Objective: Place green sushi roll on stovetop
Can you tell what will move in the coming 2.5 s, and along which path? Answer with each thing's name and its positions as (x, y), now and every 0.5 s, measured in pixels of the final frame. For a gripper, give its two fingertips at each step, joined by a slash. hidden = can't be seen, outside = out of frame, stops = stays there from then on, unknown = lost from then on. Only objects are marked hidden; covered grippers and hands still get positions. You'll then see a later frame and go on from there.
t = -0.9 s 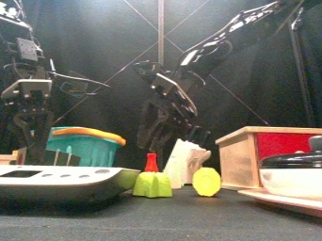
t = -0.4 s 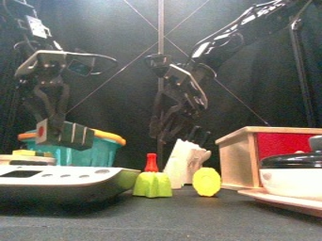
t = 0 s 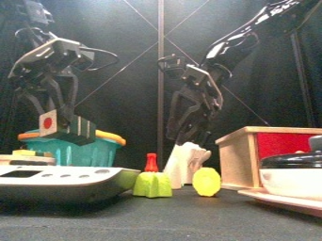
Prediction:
green sushi roll: (67, 128) (72, 134) (79, 135) (74, 141) (70, 148) (66, 152)
robot's left gripper: (54, 126)/(73, 117) (57, 135)/(84, 127) (62, 136)/(96, 129) (49, 148)/(87, 144) (49, 150)/(90, 144) (50, 150)/(94, 143)
robot's right gripper: (167, 128)/(179, 138) (173, 120)/(184, 132) (176, 124)/(187, 135) stops

